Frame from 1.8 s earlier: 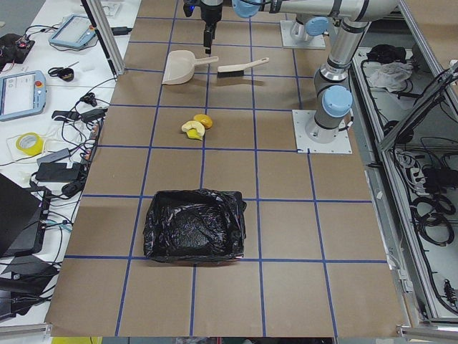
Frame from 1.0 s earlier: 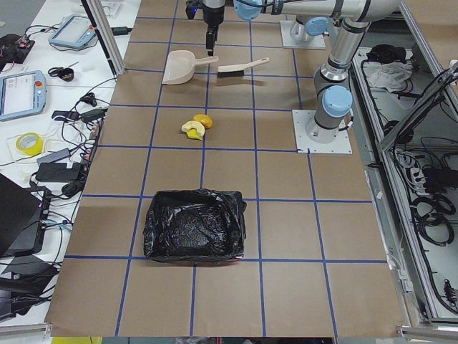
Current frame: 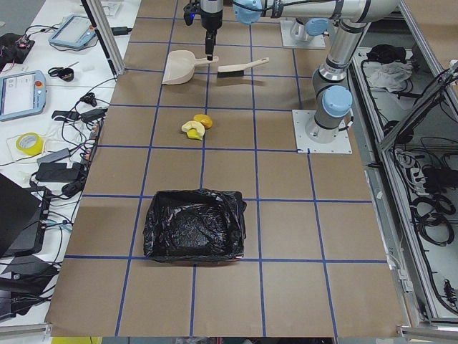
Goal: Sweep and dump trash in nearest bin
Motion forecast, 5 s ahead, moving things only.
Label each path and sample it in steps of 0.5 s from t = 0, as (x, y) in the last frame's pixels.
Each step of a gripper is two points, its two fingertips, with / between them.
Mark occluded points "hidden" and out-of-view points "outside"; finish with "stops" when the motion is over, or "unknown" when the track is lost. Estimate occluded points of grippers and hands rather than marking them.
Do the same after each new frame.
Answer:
robot's left gripper: (210, 61)/(213, 47) (201, 64)/(206, 51) (187, 60)/(193, 46) (183, 56)/(188, 42) (185, 55)/(189, 42) (189, 56)/(193, 43) (196, 59)/(200, 47) (203, 63)/(207, 52) (206, 66)/(211, 55) (208, 66)/(212, 58) (209, 66)/(212, 58)
robot's right gripper: (221, 1)/outside (221, 1)/outside (223, 3)/outside (230, 7)/outside (242, 21)/(240, 11) (250, 40)/(247, 30) (251, 60)/(247, 51) (252, 68)/(249, 60) (255, 69)/(252, 62) stops

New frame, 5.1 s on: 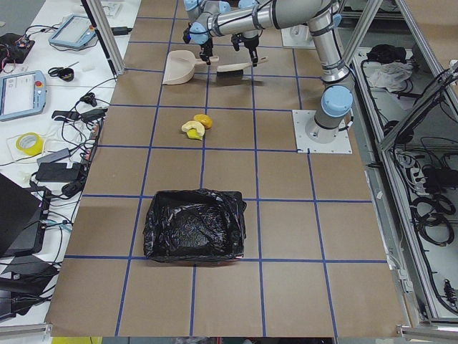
beige dustpan: (185, 67) (181, 61) (173, 62) (152, 62) (153, 91) (157, 123) (169, 139) (185, 146) (200, 153) stops
beige hand brush with black bristles: (238, 67) (236, 66) (235, 64) (233, 63) hidden hidden hidden hidden (217, 95) (217, 107) (215, 116)
robot's left gripper: (209, 66)/(212, 59) (209, 62)/(210, 58) (191, 57)/(193, 52) (173, 58)/(176, 54) (169, 87)/(174, 82) (174, 125)/(181, 121) (177, 166)/(186, 163) (182, 173)/(191, 172) (189, 169)/(197, 170) (191, 171)/(199, 172) (192, 173)/(199, 174)
robot's right gripper: (254, 68)/(253, 65) (252, 66)/(251, 63) (251, 64)/(250, 61) (250, 62)/(249, 59) (244, 61)/(243, 57) (236, 65)/(235, 62) (228, 73)/(227, 70) (227, 89)/(227, 85) (231, 100)/(231, 97) (229, 114)/(230, 111) (228, 118)/(229, 115)

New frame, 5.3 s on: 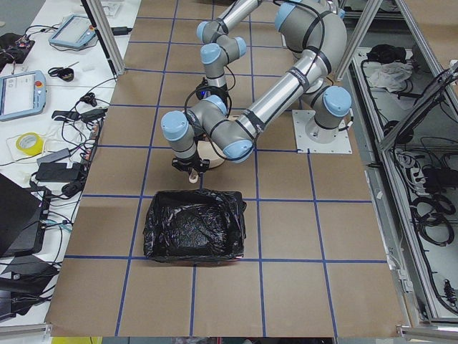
beige dustpan: (199, 154) (199, 154) (198, 154) (198, 154) (198, 154) (198, 154) (195, 153) (192, 152) (188, 151) (188, 171) (190, 196)
beige hand brush with black bristles: (213, 120) hidden hidden hidden hidden hidden hidden hidden (203, 66) (212, 67) (223, 67)
orange oval bread roll: hidden hidden hidden (205, 148) (206, 150) (206, 152) (205, 149) (203, 146) (201, 143) (200, 157) (199, 174)
pale curved croissant: hidden hidden hidden hidden hidden hidden hidden hidden (176, 148) (177, 166) (177, 188)
robot's left gripper: (192, 174)/(200, 175) (193, 175)/(200, 175) (193, 175)/(201, 175) (193, 176)/(201, 176) (193, 175)/(200, 175) (193, 175)/(201, 175) (194, 173)/(201, 173) (196, 163)/(203, 163) (193, 169)/(201, 167) (192, 185)/(201, 182) (209, 215)/(218, 209)
robot's right gripper: (224, 123)/(225, 120) (224, 127)/(225, 124) (225, 130)/(226, 128) (225, 134)/(225, 132) (226, 139)/(227, 136) (230, 139)/(230, 137) (235, 117)/(236, 115) (225, 93)/(226, 90) (220, 73)/(221, 69) (230, 70)/(231, 67) (241, 73)/(241, 70)

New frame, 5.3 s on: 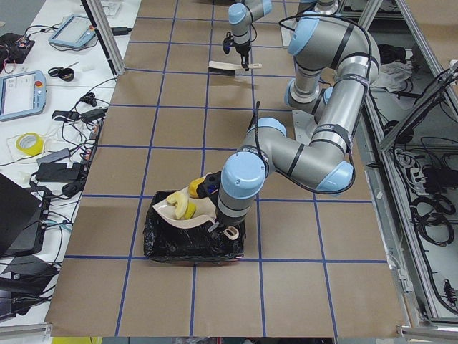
beige dustpan: (190, 213) (190, 235) (184, 234) (177, 230) (170, 223) (161, 185) (153, 148) (148, 117) (148, 103) (151, 90) (159, 80)
beige hand brush with black bristles: (230, 68) (238, 69) (240, 69) (241, 69) (242, 68) stops
orange oval bread roll: (198, 186) (195, 197) hidden hidden hidden (174, 231) stops
pale curved croissant: (177, 204) (179, 219) hidden hidden hidden hidden hidden (187, 210) stops
yellow sponge piece: (189, 210) (192, 224) (202, 226) (212, 226) (222, 226) stops
robot's left gripper: (221, 232)/(229, 225) (222, 252)/(230, 245) (222, 264)/(231, 257) (218, 267)/(228, 261) (192, 231)/(204, 228) (166, 176)/(178, 175) (161, 136)/(172, 135) (169, 120)/(178, 117) (170, 101)/(178, 98) (174, 94)/(180, 90) (182, 80)/(186, 75)
robot's right gripper: (246, 72)/(247, 68) (254, 73)/(254, 69) (257, 68)/(256, 64) (257, 68)/(256, 65) (258, 68)/(258, 65) (260, 69)/(259, 65) (260, 72)/(258, 61) (258, 71)/(257, 61) (253, 65)/(251, 53) (240, 34)/(239, 23) outside

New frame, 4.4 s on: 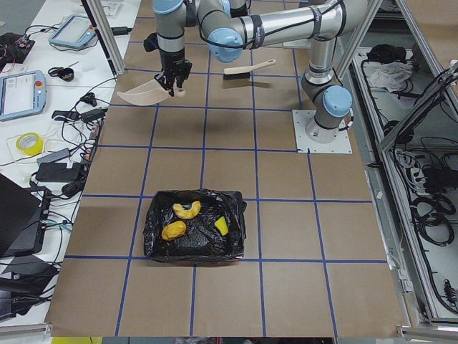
beige dustpan: (148, 93) (157, 83) (165, 73) (174, 64) (180, 62) (182, 64) (184, 64) stops
robot's left gripper: (172, 96)/(179, 92) (179, 85)/(184, 80) (189, 69)/(192, 65) (199, 64)/(201, 60) (204, 62)/(206, 58) (206, 63)/(208, 58) (208, 62)/(209, 58) (210, 61)/(211, 56) (209, 61)/(211, 49) (198, 60)/(201, 47) (191, 67)/(194, 52)
robot's right gripper: (244, 45)/(243, 33) (230, 6)/outside outside outside outside stops

